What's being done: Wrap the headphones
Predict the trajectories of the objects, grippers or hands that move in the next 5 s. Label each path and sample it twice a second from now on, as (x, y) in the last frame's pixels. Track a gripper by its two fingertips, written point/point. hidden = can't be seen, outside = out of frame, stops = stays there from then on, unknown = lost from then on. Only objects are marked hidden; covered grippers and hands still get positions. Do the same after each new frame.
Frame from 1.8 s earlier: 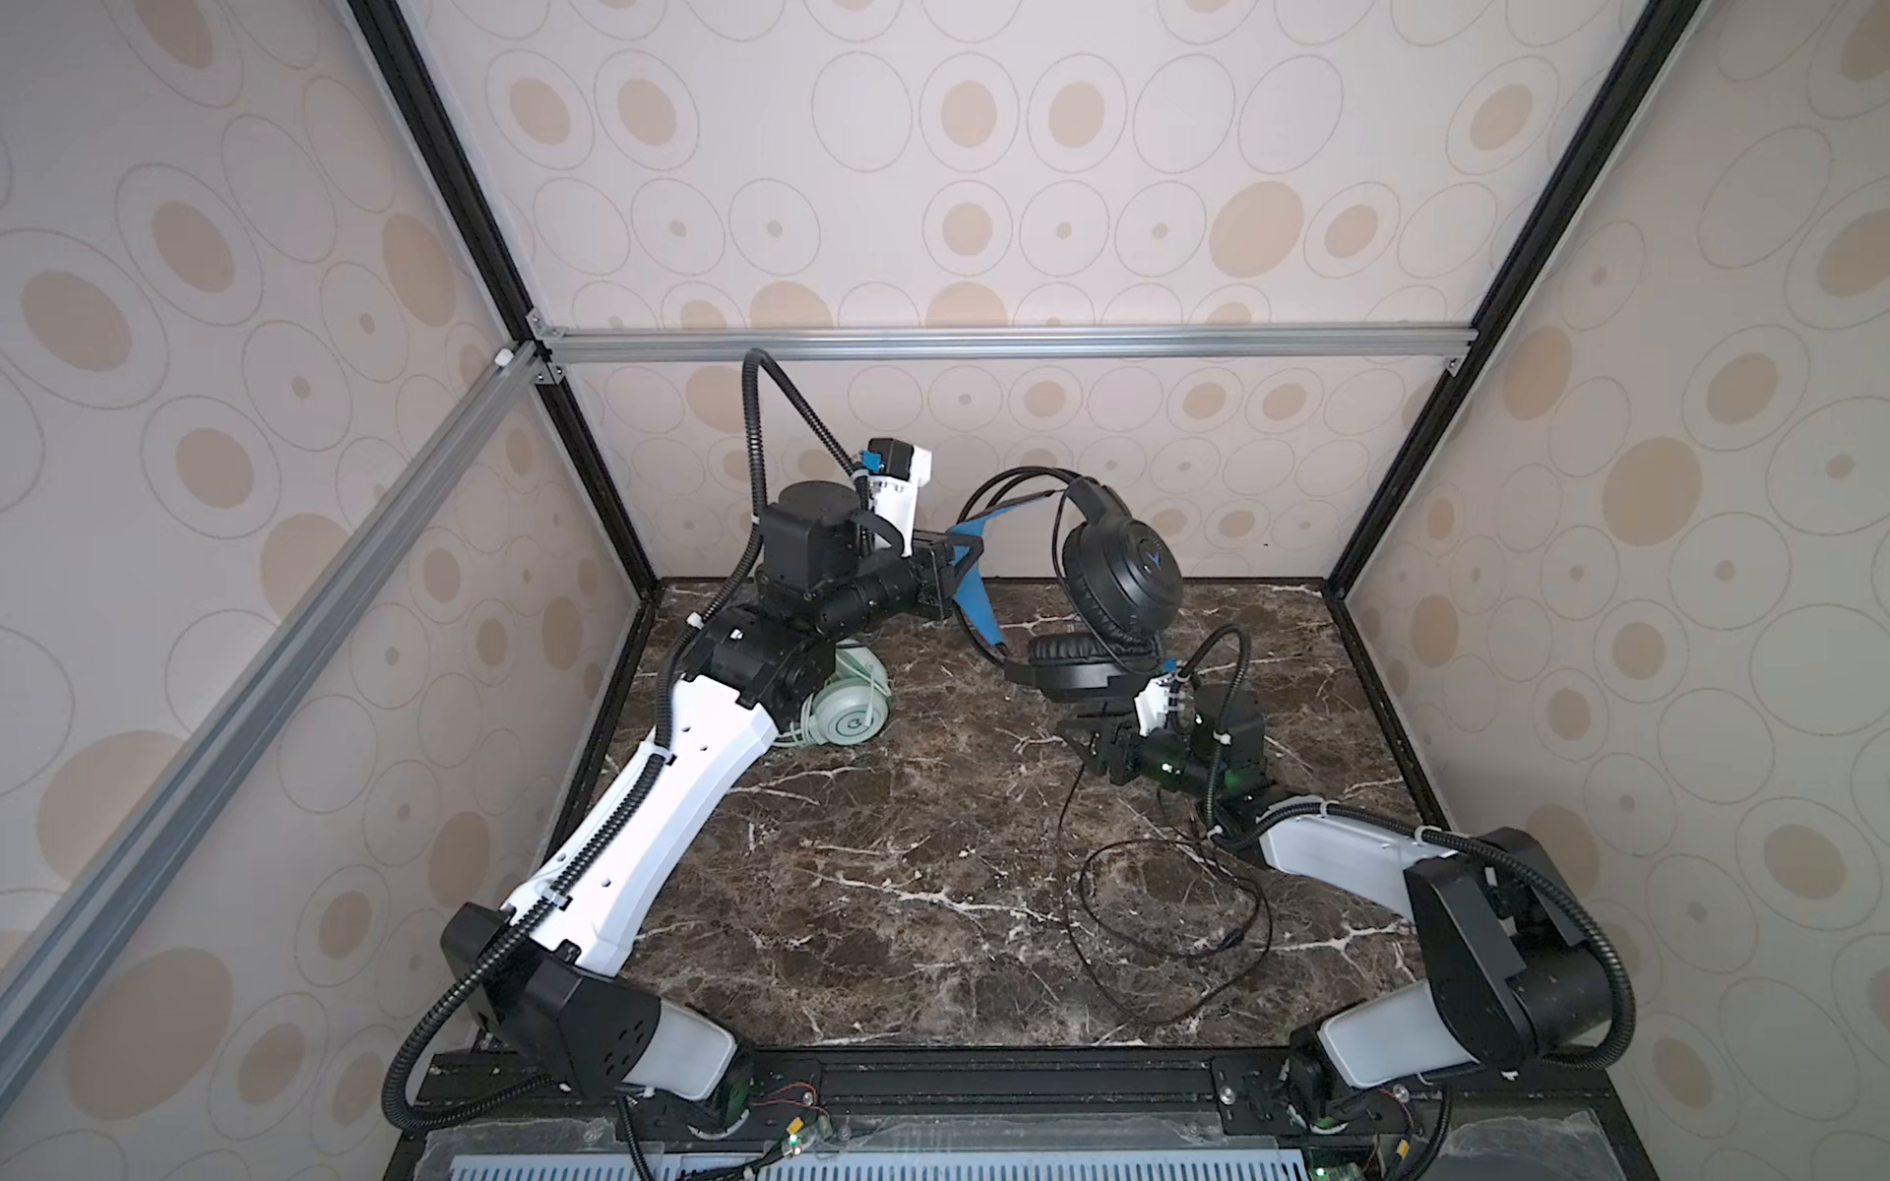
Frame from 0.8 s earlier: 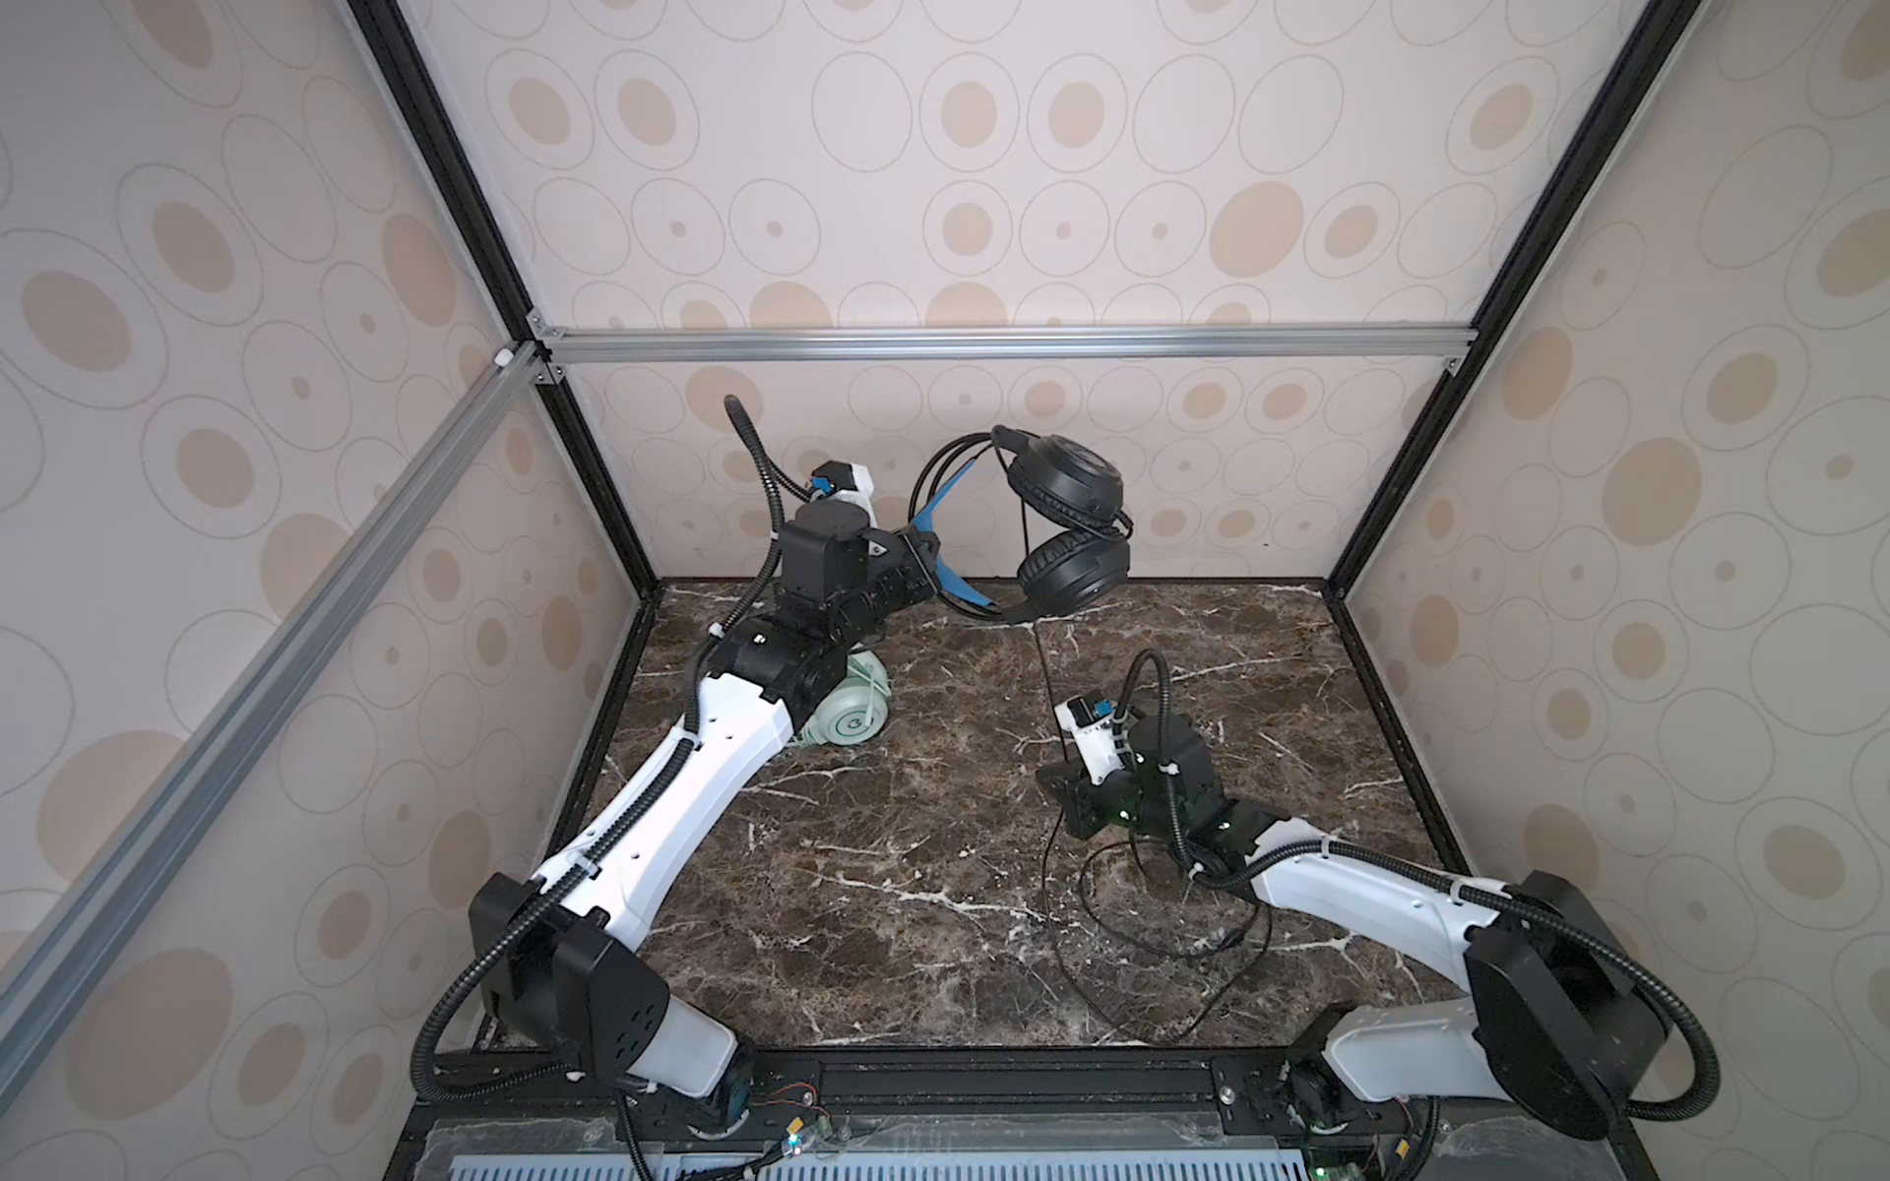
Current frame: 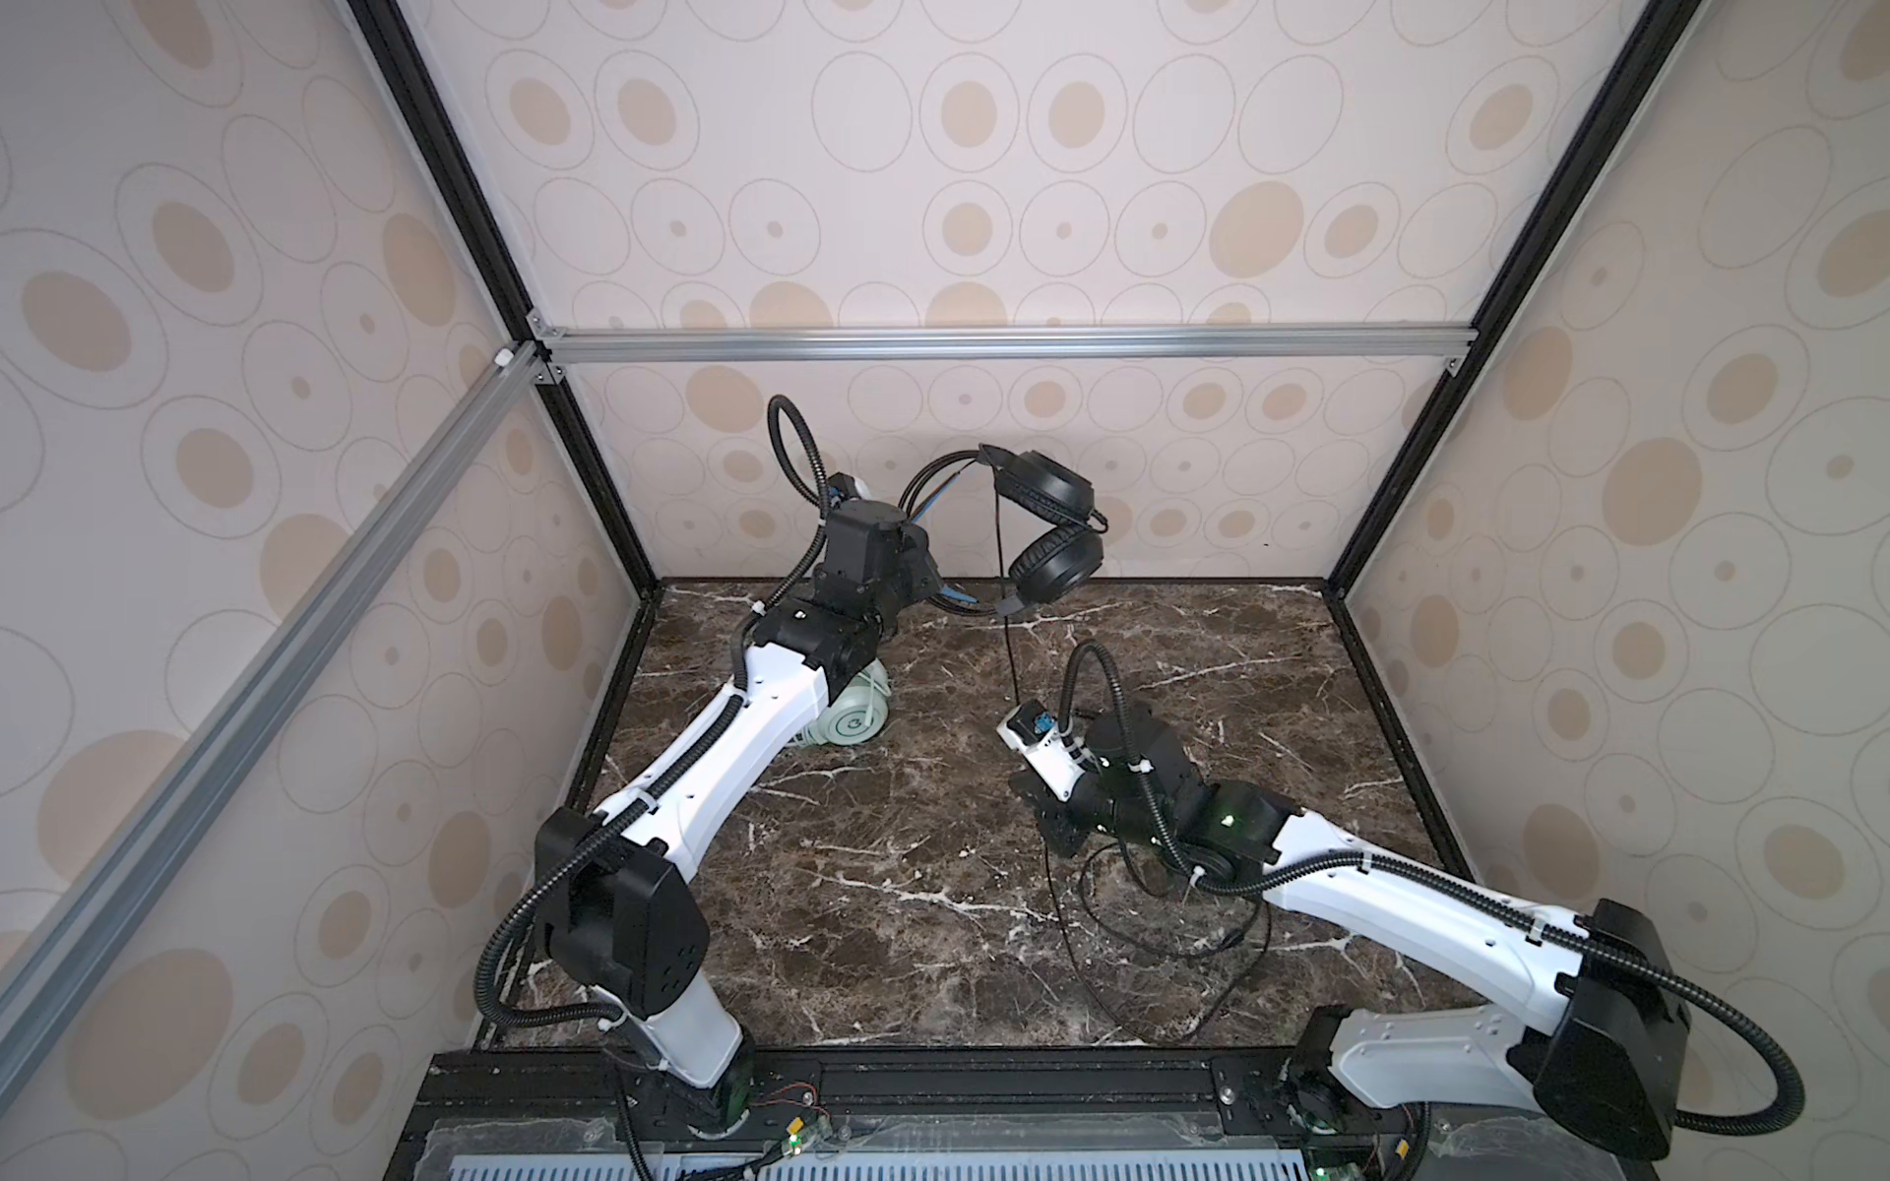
black wired headphones: (1022, 531) (1036, 576) (1039, 623) (1034, 654) (1032, 677) (1035, 685) (1038, 699) (1036, 720) (1028, 734) (1034, 734) (1048, 724)
left gripper: (921, 552)/(933, 573) (951, 561)/(960, 585) (951, 605)/(960, 626) (949, 627)/(956, 650) (950, 643)/(955, 667) (957, 648)/(958, 672) (961, 652)/(958, 677) (959, 659)/(953, 687) (953, 669)/(945, 699) (955, 667)/(945, 698) (963, 658)/(950, 690)
right gripper: (1016, 782)/(1025, 788) (1013, 741)/(1022, 747) (1016, 679)/(1025, 685) (1040, 685)/(1049, 691) (1059, 687)/(1068, 693) (1069, 685)/(1078, 691) (1079, 681)/(1088, 687) (1092, 673)/(1101, 678) (1130, 659)/(1139, 665) (1156, 651)/(1165, 657) (1165, 646)/(1174, 652)

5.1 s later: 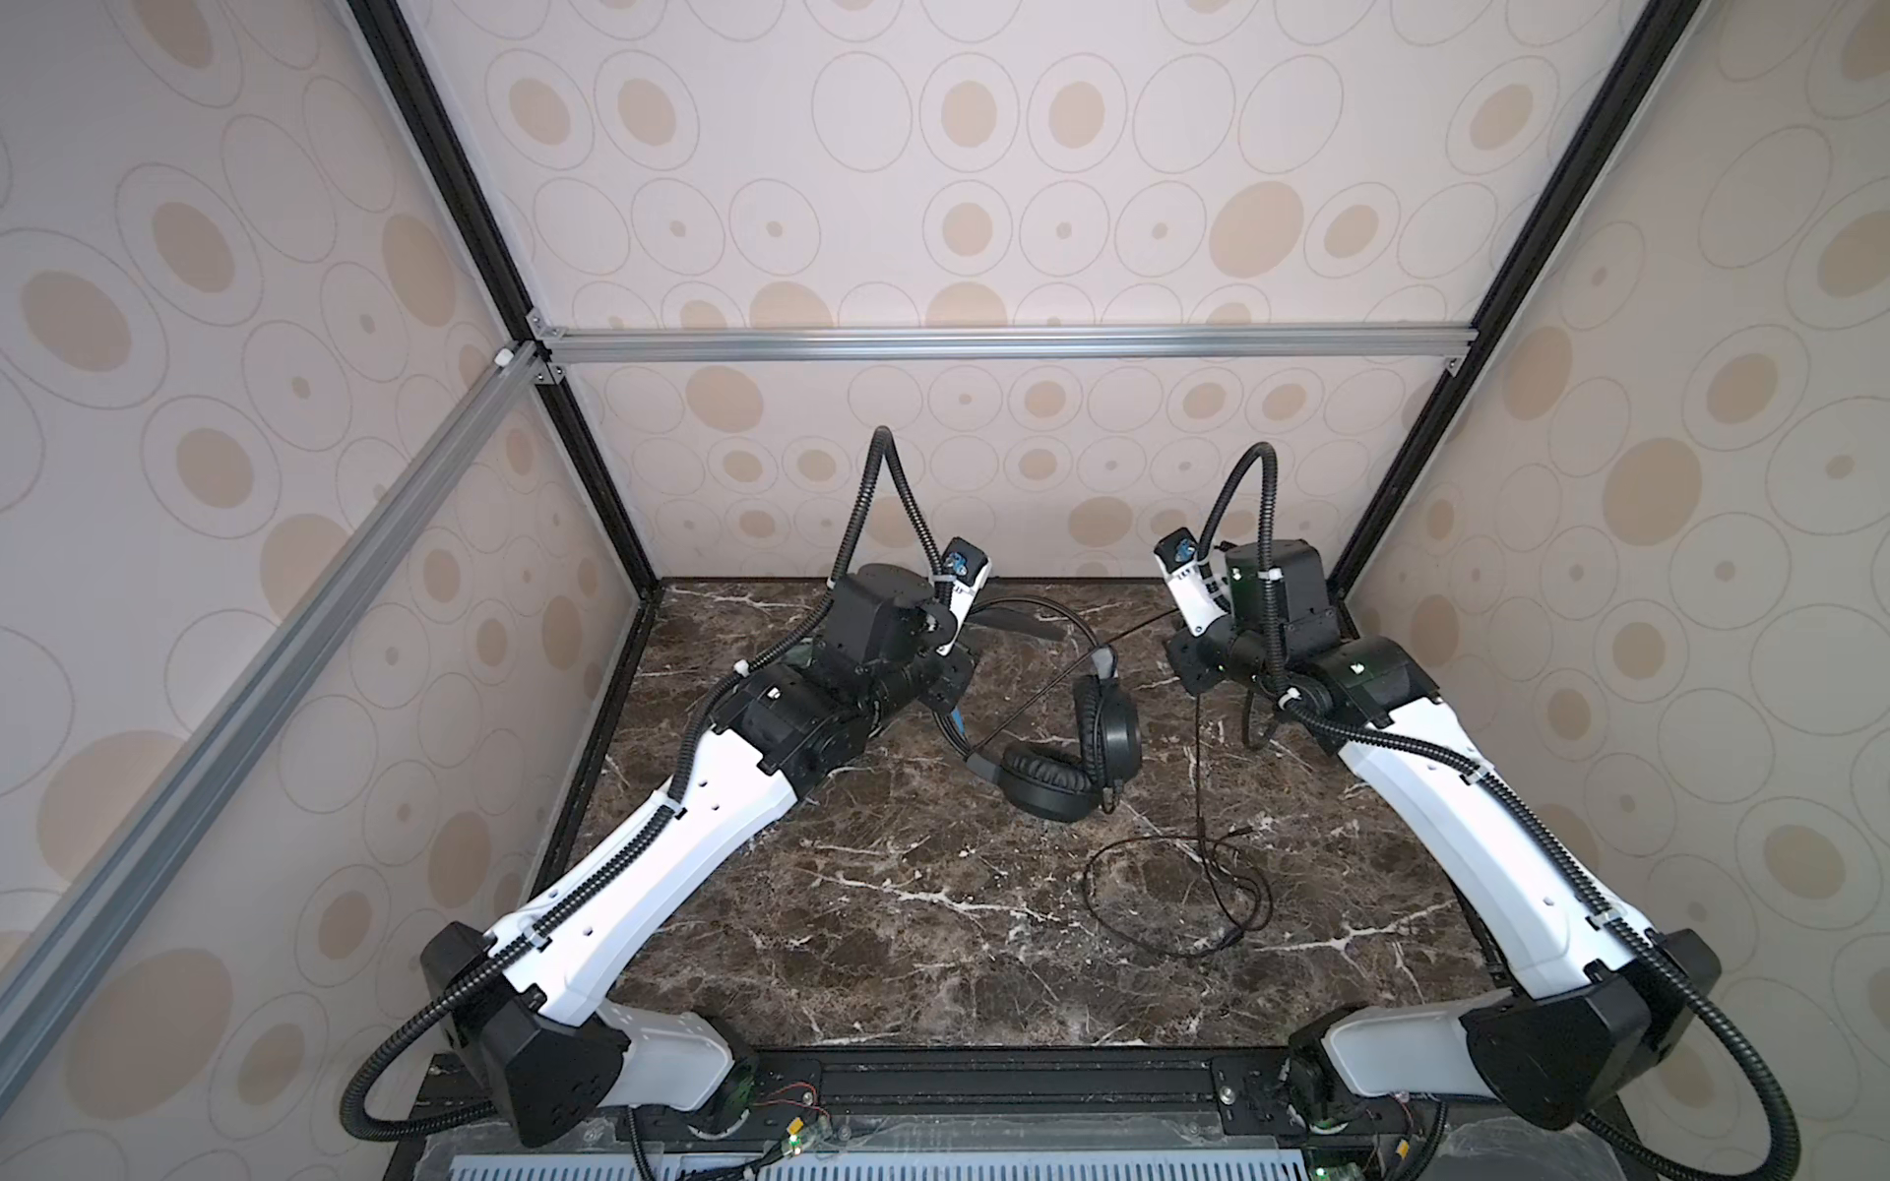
black wired headphones: (1051, 720) (1066, 706) (1096, 655) (1123, 594) (1131, 557) (1093, 490) (1049, 457) (998, 464) (982, 551) (1002, 618) (1007, 674)
left gripper: (966, 655)/(951, 688) (972, 641)/(960, 676) (992, 567)/(974, 608) (1007, 515)/(987, 553) (1010, 485)/(987, 527) (974, 458)/(956, 501) (931, 456)/(924, 495) (883, 484)/(892, 511) (882, 564)/(893, 587) (907, 602)/(916, 625) (919, 636)/(925, 659)
right gripper: (1167, 644)/(1175, 650) (1161, 635)/(1170, 641) (1149, 614)/(1155, 623) (1122, 627)/(1128, 636) (1078, 645)/(1084, 654) (1034, 665)/(1040, 674) (1000, 701)/(1007, 709) (978, 753)/(986, 762) (985, 763)/(993, 769) (1002, 742)/(1011, 748) (1022, 717)/(1031, 723)

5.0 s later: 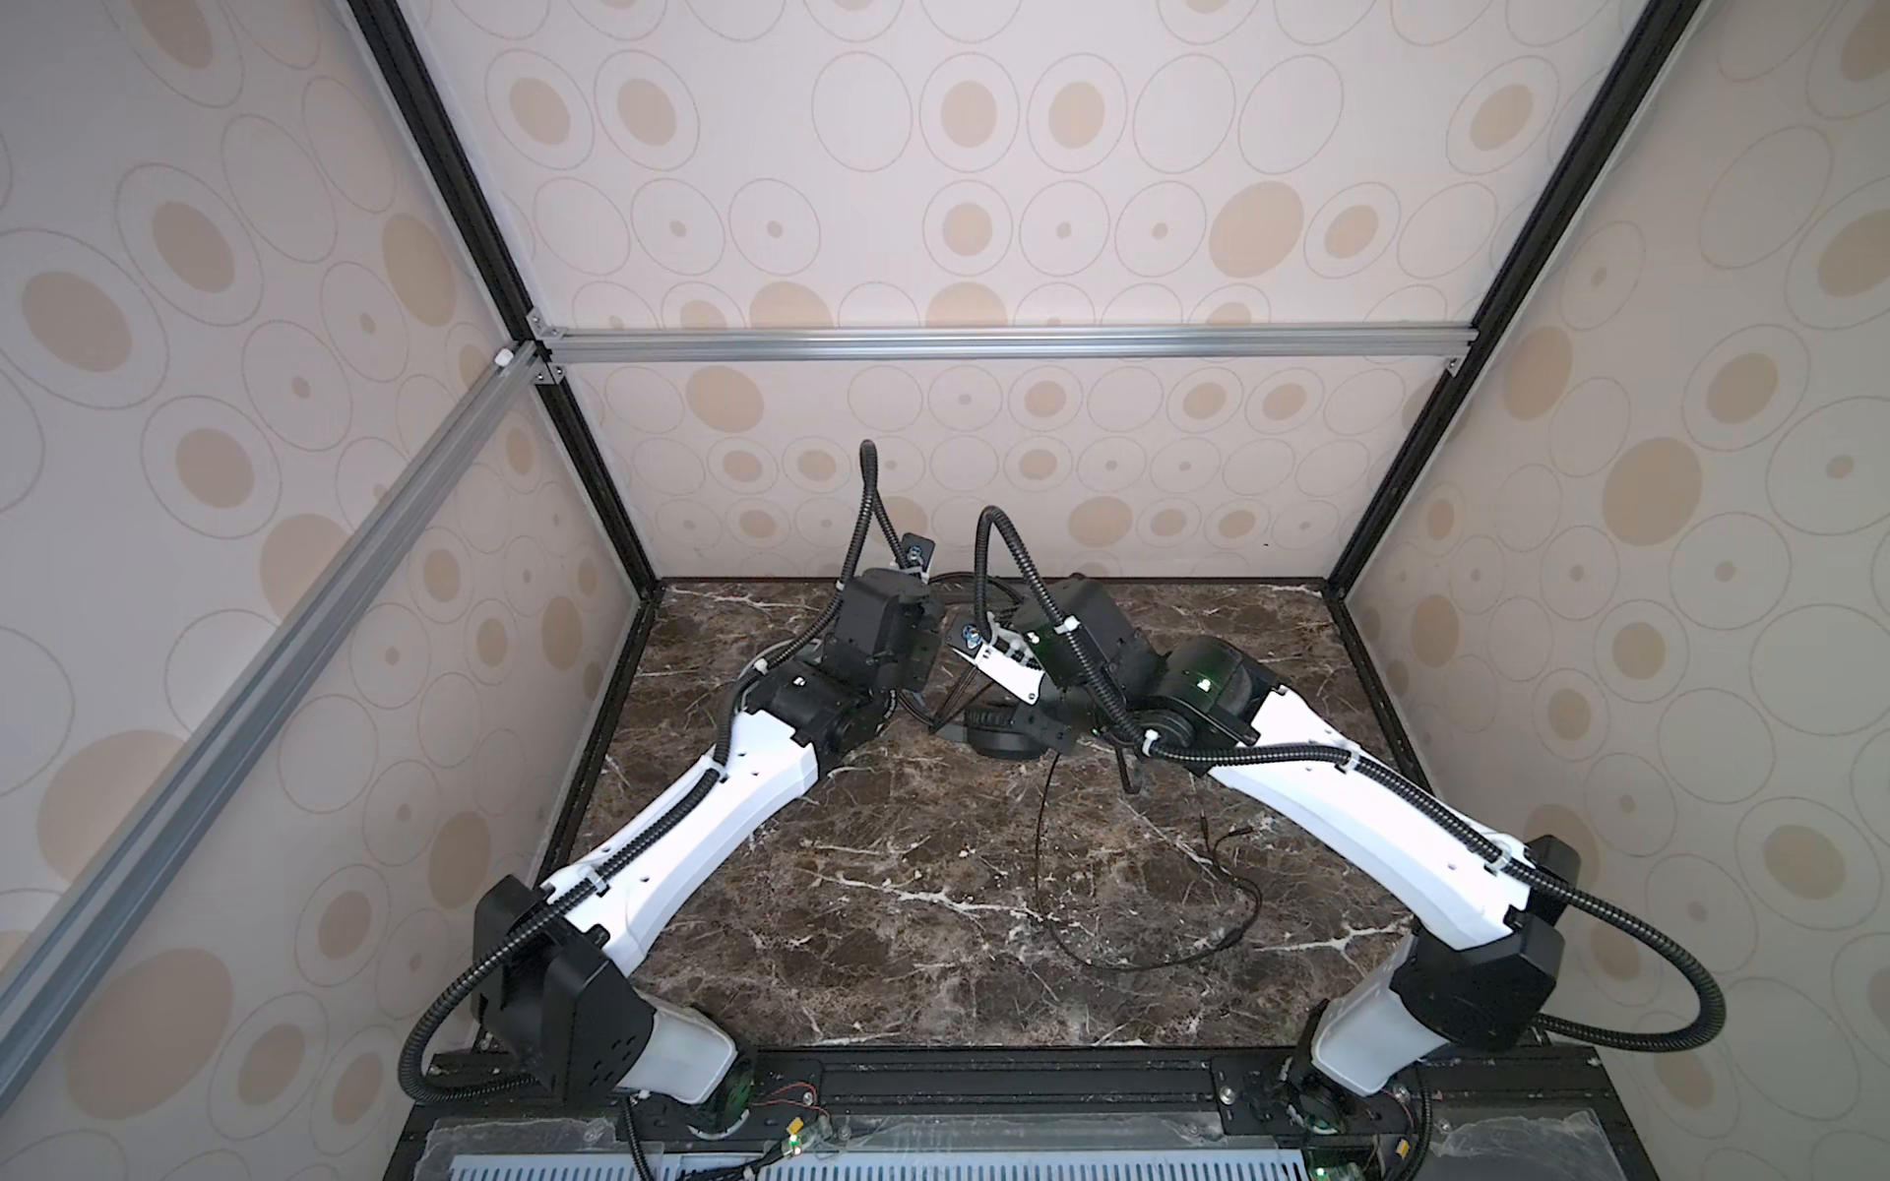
black wired headphones: (1007, 673) (1009, 686) (1010, 700) (1010, 719) (1014, 726) (1029, 724) (1072, 697) (1099, 667) (1119, 620) (1131, 570) (1140, 535)
left gripper: (918, 635)/(924, 658) (924, 648)/(926, 673) (928, 657)/(927, 684) (932, 668)/(927, 694) (935, 670)/(927, 699) (947, 664)/(934, 695) (978, 620)/(963, 655) (998, 579)/(978, 617) (1013, 528)/(986, 570) (1016, 490)/(989, 531) (1021, 470)/(997, 513)
right gripper: (1022, 717)/(1031, 723) (1033, 708)/(1042, 714) (1044, 701)/(1053, 707) (1068, 693)/(1077, 699) (1099, 663)/(1108, 669) (1110, 639)/(1118, 645) (1146, 596)/(1155, 605) (1152, 611)/(1158, 620) (1152, 638)/(1158, 647) (1107, 664)/(1113, 673) (1054, 675)/(1060, 684)

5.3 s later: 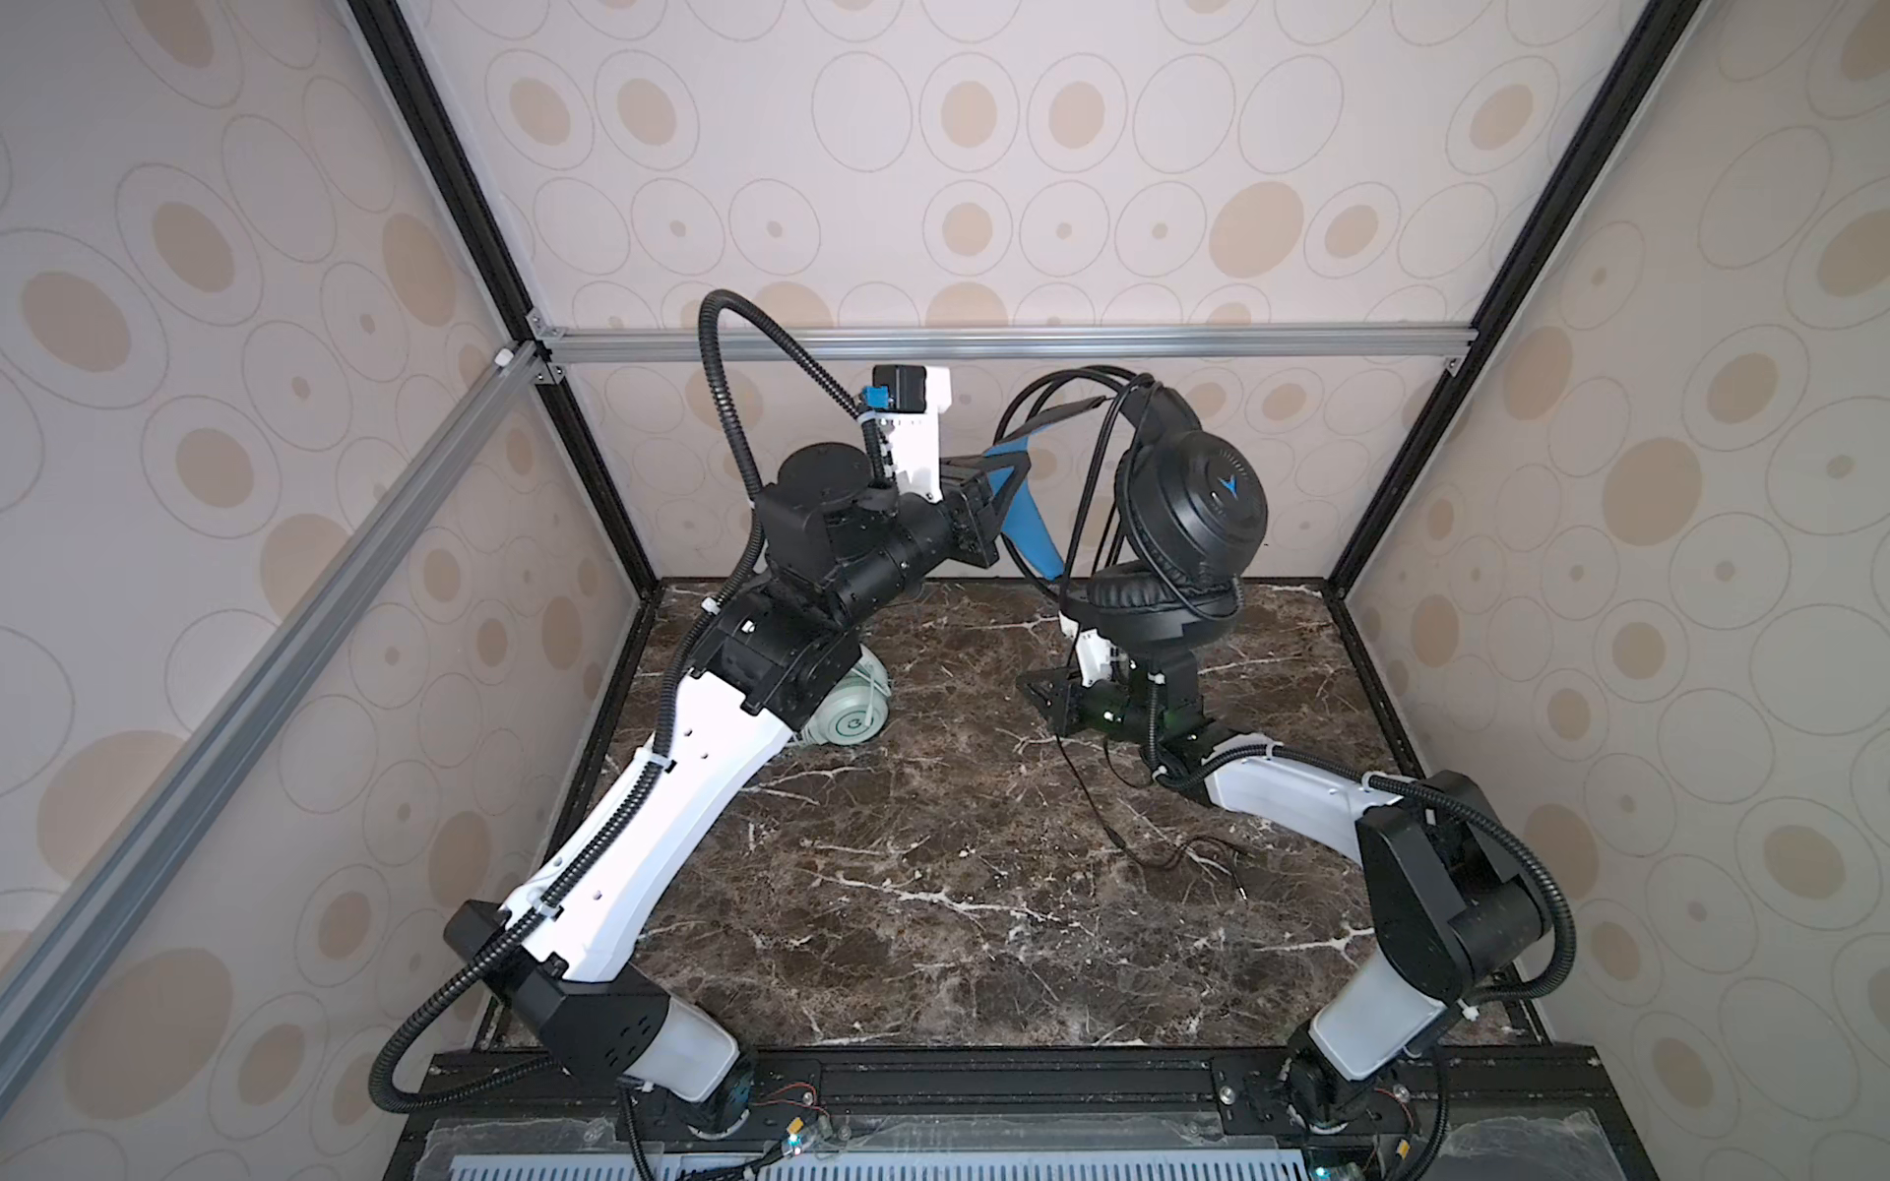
black wired headphones: (1146, 514) (1139, 487) (1099, 443) (1037, 410) (1014, 464) (998, 538) (992, 638) (988, 692) (998, 725) (1029, 703) (1057, 671)
left gripper: (1025, 458)/(1001, 502) (1018, 443)/(994, 490) (982, 431)/(968, 473) (926, 423)/(925, 457) (908, 459)/(915, 489) (899, 519)/(910, 545) (901, 611)/(909, 635) (905, 652)/(902, 677) (917, 675)/(905, 703) (941, 640)/(926, 672) (964, 591)/(948, 628)
right gripper: (1022, 682)/(1028, 691) (1016, 699)/(1022, 708) (1001, 735)/(1008, 743) (983, 777)/(992, 783) (970, 792)/(979, 797) (978, 782)/(987, 788) (1015, 738)/(1024, 743) (1055, 686)/(1063, 692) (1091, 641)/(1100, 647) (1113, 625)/(1122, 632) (1128, 624)/(1136, 633)

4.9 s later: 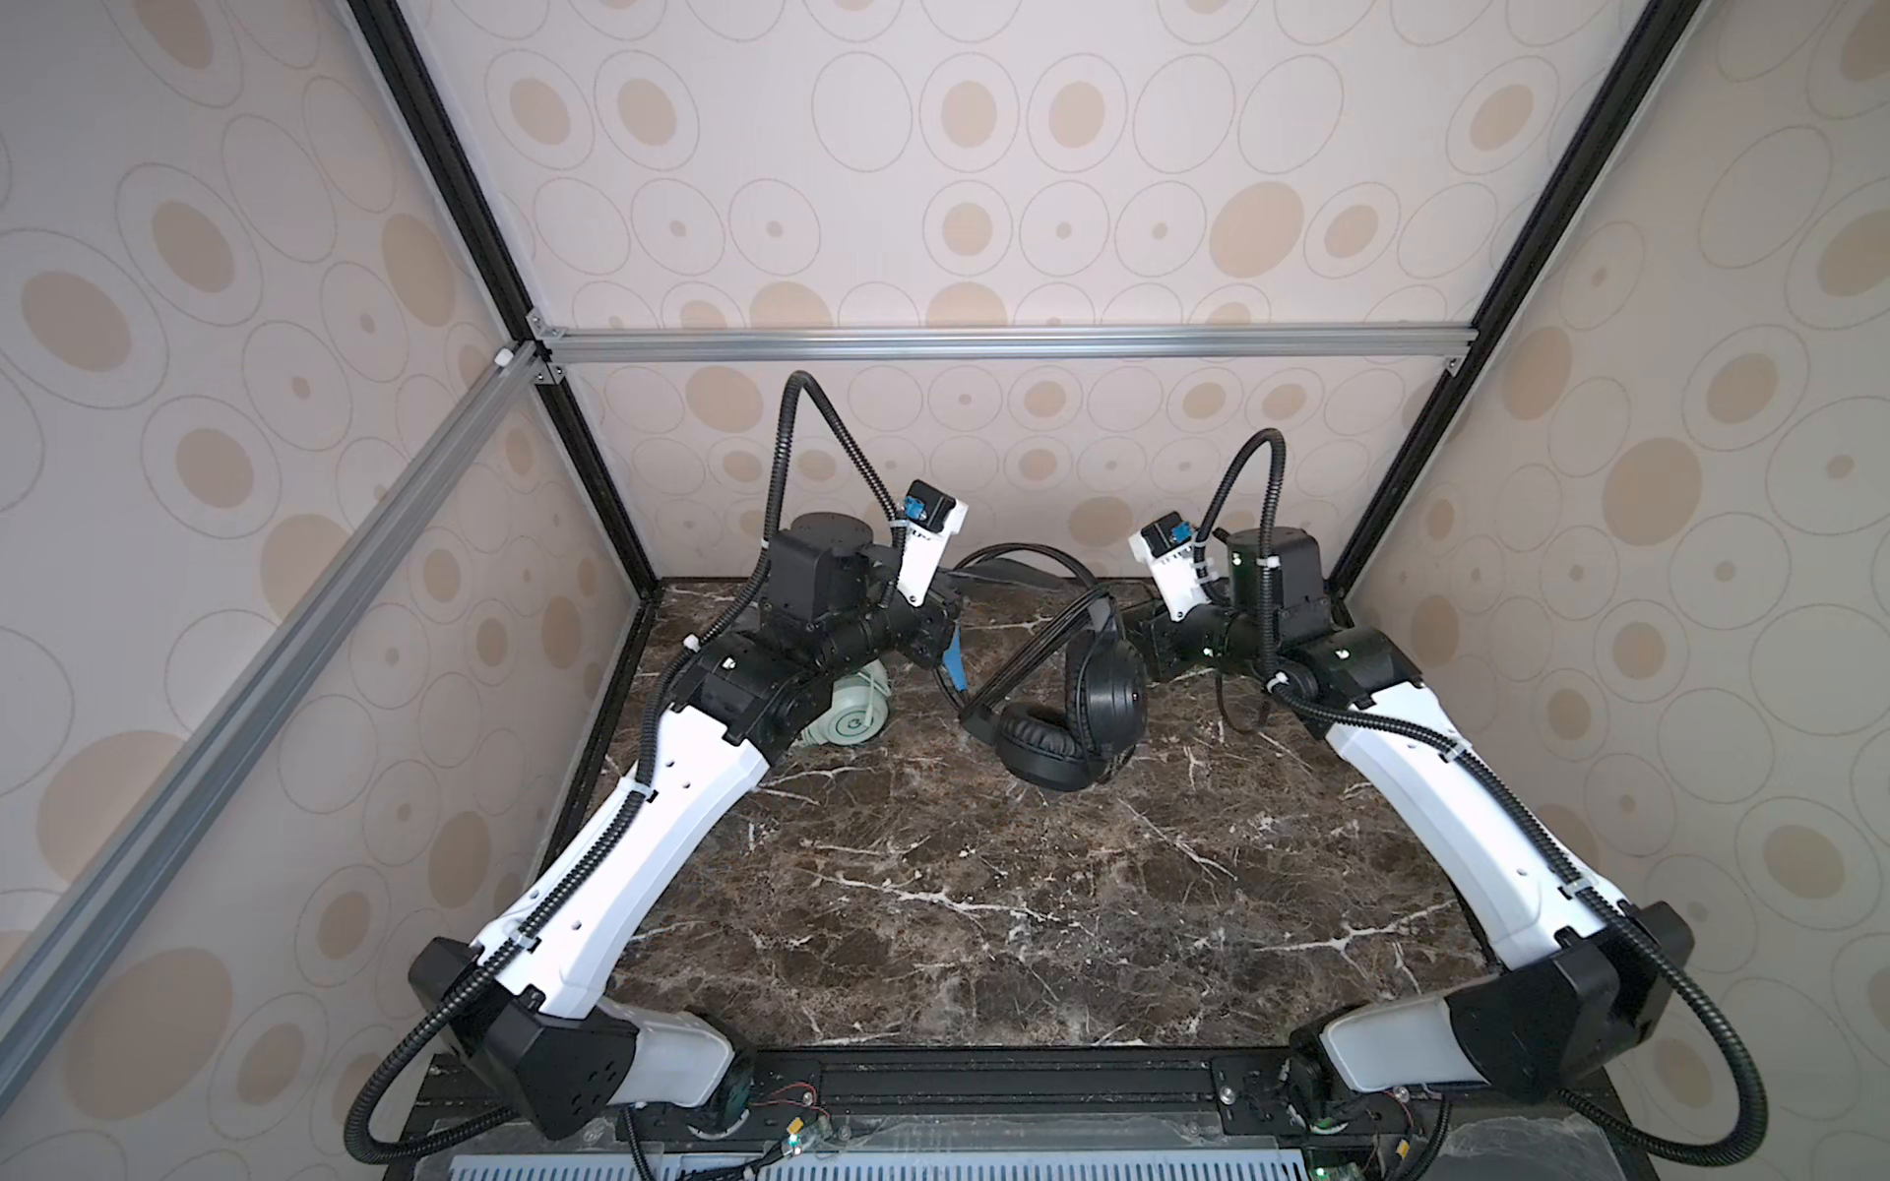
black wired headphones: (1054, 673) (1069, 655) (1084, 626) (1091, 608) (1093, 598) (1093, 596) (1090, 590) (1090, 590) (1092, 550) (1091, 509) (1085, 477)
left gripper: (960, 596)/(945, 632) (977, 569)/(958, 607) (990, 538)/(967, 576) (992, 522)/(969, 560) (995, 513)/(971, 551) (995, 511)/(972, 549) (992, 508)/(969, 546) (992, 508)/(969, 546) (983, 489)/(963, 530) (979, 475)/(964, 516) (982, 474)/(972, 510)
right gripper: (1125, 623)/(1134, 632) (1136, 638)/(1142, 647) (1142, 667)/(1148, 676) (1129, 709)/(1135, 717) (1111, 734)/(1117, 743) (1107, 738)/(1113, 747) (1099, 741)/(1105, 750) (1101, 735)/(1107, 744) (1101, 737)/(1107, 746) (1094, 744)/(1100, 753) (1071, 761)/(1080, 769)

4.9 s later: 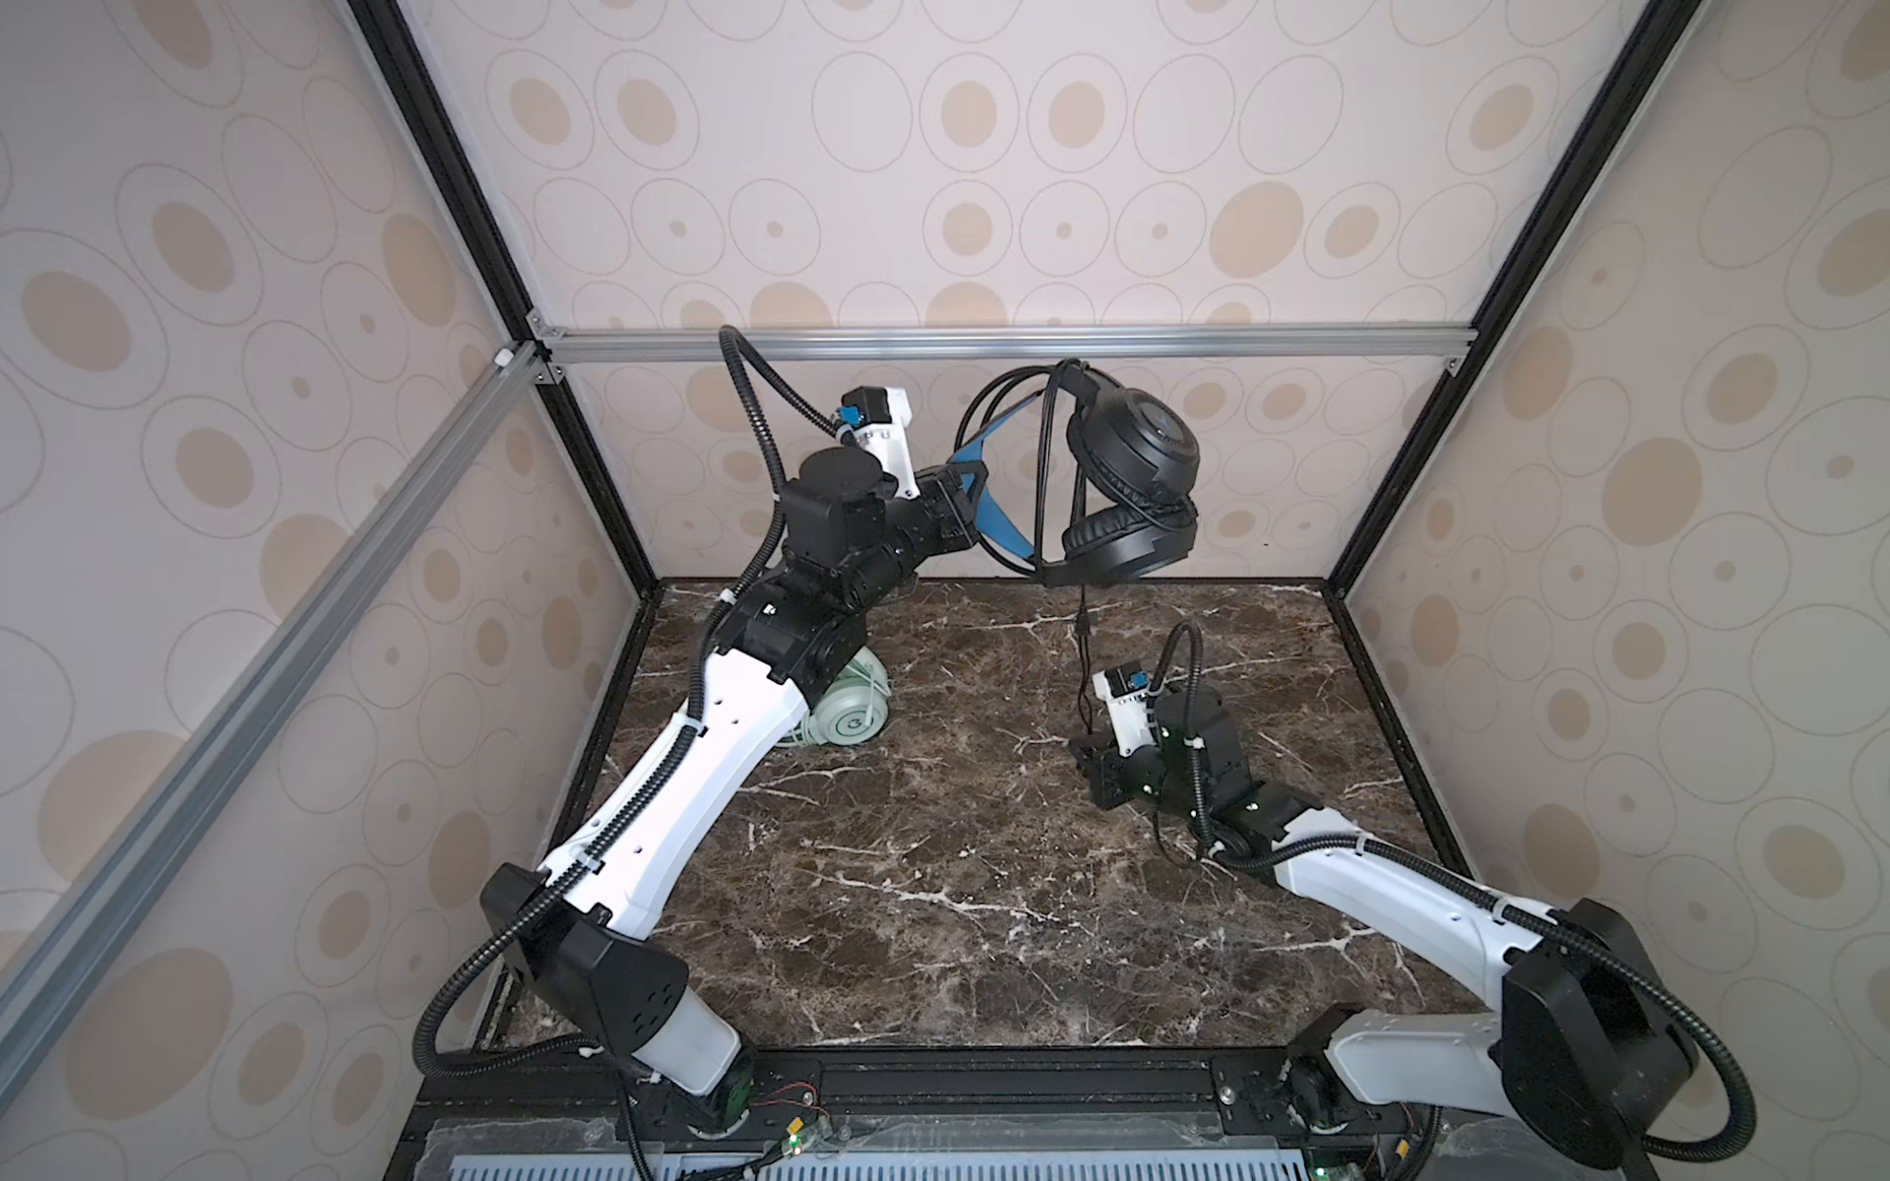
black wired headphones: (1087, 475) (1078, 481) (1048, 499) (1019, 549) (1003, 645) (1002, 688) (1006, 724) (1009, 745) stops
left gripper: (983, 469)/(972, 508) (974, 490)/(972, 520) (948, 520)/(957, 543) (921, 561)/(933, 582) (913, 634)/(921, 655) (913, 666)/(914, 691) (921, 684)/(911, 712) (927, 695)/(912, 725) stops
right gripper: (1078, 756)/(1087, 765) (1045, 782)/(1054, 788) (1025, 806)/(1034, 812) (995, 785)/(1004, 791) (992, 707)/(1001, 713) (1023, 648)/(1032, 654) (1047, 651)/(1056, 657) (1059, 661)/(1068, 667) (1064, 672)/(1073, 678) (1068, 681)/(1077, 689) (1070, 689)/(1081, 701)

